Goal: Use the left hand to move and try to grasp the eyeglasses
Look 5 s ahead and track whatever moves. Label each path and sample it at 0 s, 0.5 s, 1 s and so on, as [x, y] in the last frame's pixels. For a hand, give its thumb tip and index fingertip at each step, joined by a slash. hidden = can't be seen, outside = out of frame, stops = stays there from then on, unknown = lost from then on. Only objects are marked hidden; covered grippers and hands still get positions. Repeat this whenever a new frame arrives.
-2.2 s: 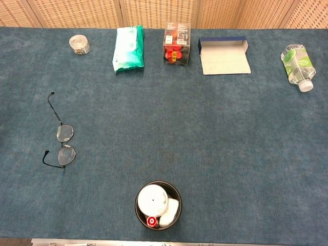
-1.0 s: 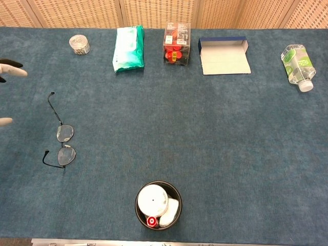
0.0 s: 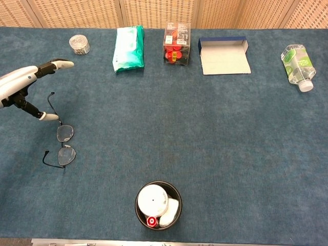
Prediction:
black-framed eyeglasses: [63, 140] [63, 140] [60, 132] [55, 122] [44, 115] [39, 113] [39, 113] [39, 113] [39, 113] [40, 113] [42, 114]
left robot hand: [58, 117]/[73, 64] [61, 112]/[70, 62] [50, 103]/[54, 51] [34, 94]/[35, 43] [14, 89]/[15, 43] [0, 90]/[2, 48] outside outside outside [17, 86]/[9, 33] [37, 96]/[34, 46]

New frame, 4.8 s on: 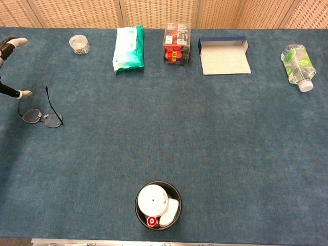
left robot hand: [32, 92]/[27, 40] [46, 102]/[44, 53] [50, 101]/[45, 51] [54, 107]/[53, 60] [50, 100]/[47, 48] [38, 91]/[36, 27] [46, 91]/[47, 24] [54, 92]/[58, 30] [44, 90]/[46, 31] [27, 89]/[26, 31] [31, 98]/[30, 44]

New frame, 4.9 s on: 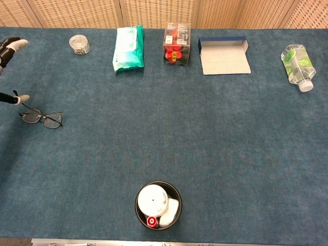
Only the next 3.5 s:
left robot hand: [29, 97]/[28, 42] [37, 105]/[39, 54] [40, 109]/[43, 61] [36, 109]/[38, 60] [34, 112]/[36, 63] [39, 113]/[41, 66] [23, 104]/[26, 48] outside

